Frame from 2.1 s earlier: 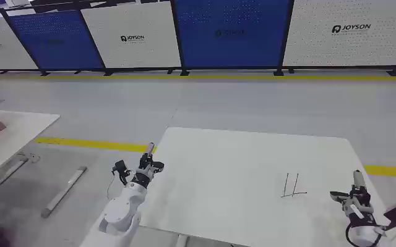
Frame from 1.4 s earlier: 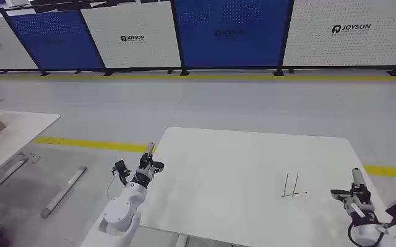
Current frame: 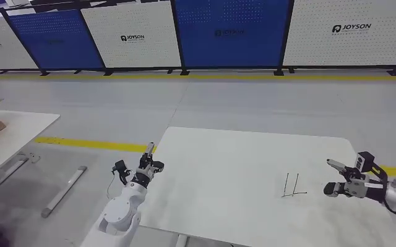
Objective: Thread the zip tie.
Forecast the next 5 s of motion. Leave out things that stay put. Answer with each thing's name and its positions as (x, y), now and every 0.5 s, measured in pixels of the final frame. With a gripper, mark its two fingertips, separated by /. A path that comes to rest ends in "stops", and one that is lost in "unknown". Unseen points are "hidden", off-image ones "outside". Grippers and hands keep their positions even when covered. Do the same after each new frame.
black zip tie: (294, 195) (294, 195) (294, 195) (294, 195) (294, 195) (294, 195) (294, 195) (294, 195) (294, 195) (296, 191) (299, 179)
robot's right gripper: (328, 160)/(323, 189) (326, 160)/(323, 188) (312, 168)/(318, 197) (312, 168)/(318, 196) (302, 177)/(312, 196) (298, 179)/(308, 198) (298, 182)/(306, 197) (299, 188)/(303, 195) (301, 190)/(302, 193) (303, 189)/(303, 190) (309, 180)/(309, 180)

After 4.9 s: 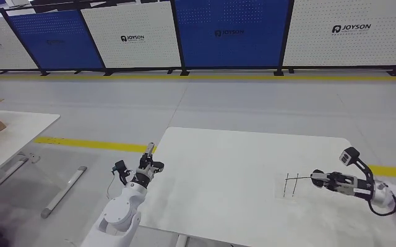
black zip tie: (299, 178) (297, 183) (286, 168) (284, 165) (273, 167) (252, 172) (250, 170) (245, 173) (243, 175) stops
robot's left gripper: (159, 161)/(151, 141) (159, 161)/(151, 141) (159, 161)/(151, 141) (194, 169)/(196, 151) (202, 172)/(201, 153) (220, 180)/(219, 160) (222, 182)/(221, 161) (231, 184)/(231, 163) (240, 179)/(239, 158) (240, 179)/(239, 158) (242, 179)/(242, 162)
robot's right gripper: (310, 176)/(310, 176) (306, 180)/(306, 180) (293, 163)/(293, 164) (294, 163)/(293, 164) (285, 164)/(285, 164) (260, 170)/(260, 170) (260, 167)/(260, 167) (253, 172)/(253, 172) (253, 172)/(253, 172) (249, 175)/(249, 175) (249, 175)/(249, 175)

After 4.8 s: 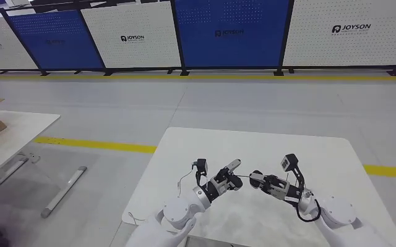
black zip tie: (241, 176) (241, 176) (241, 175) (241, 176) (241, 176) (240, 176) (234, 176) (232, 176) (231, 176) (230, 176) (230, 173)
robot's left gripper: (239, 178)/(239, 158) (245, 174)/(245, 168) (244, 170)/(244, 170) (244, 173)/(245, 170) (244, 173)/(244, 171) (243, 173)/(243, 172) (237, 173)/(237, 172) (236, 158)/(236, 158) (234, 156)/(234, 156) (237, 169)/(237, 169) (234, 172)/(234, 172)
robot's right gripper: (249, 175)/(249, 175) (249, 175)/(249, 175) (249, 175)/(249, 175) (249, 175)/(249, 175) (249, 175)/(249, 175) (249, 173)/(249, 175) (276, 167)/(269, 185) stops

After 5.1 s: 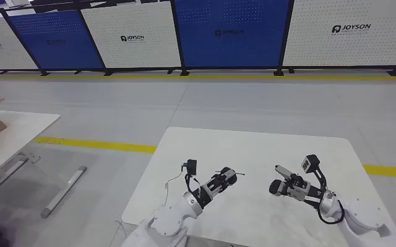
black zip tie: (230, 172) (227, 163) (229, 163) (235, 173) (235, 176) stops
robot's left gripper: (235, 169)/(235, 169) (231, 150)/(230, 150) (239, 159)/(239, 159) (239, 174)/(239, 174) stops
robot's right gripper: (276, 166)/(269, 186) (276, 166)/(269, 186) (276, 166)/(269, 186) (276, 166)/(269, 186) (277, 166)/(270, 184) (274, 165)/(292, 175) (270, 169)/(292, 175) (269, 171)/(299, 179) (270, 172)/(300, 178) (270, 179)/(301, 180) (274, 179)/(301, 182)

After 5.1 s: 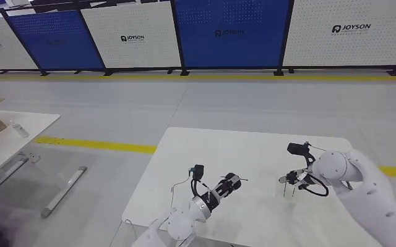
black zip tie: (286, 185) (286, 185) (286, 185) (286, 185) (286, 185) (285, 182) (284, 177) (282, 171) (280, 166) stops
robot's right gripper: (277, 181)/(299, 184) (281, 184)/(295, 186) (282, 184)/(290, 185) (280, 184)/(288, 185) (280, 185)/(287, 186) (283, 183)/(283, 183) (285, 170)/(285, 170) (284, 173)/(285, 173) (276, 164)/(276, 164) stops

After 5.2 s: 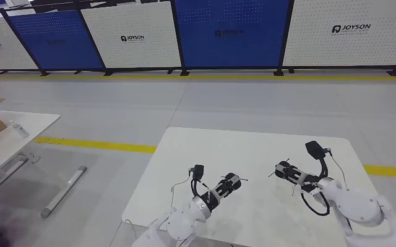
black zip tie: (278, 168) (278, 168) (276, 167) (275, 167) (274, 167) (271, 167) (268, 168) (265, 168) stops
robot's right gripper: (274, 166)/(274, 166) (274, 166)/(274, 166) (273, 163)/(273, 163) (271, 164)/(271, 164) (272, 163)/(272, 164) (260, 166)/(260, 166) stops

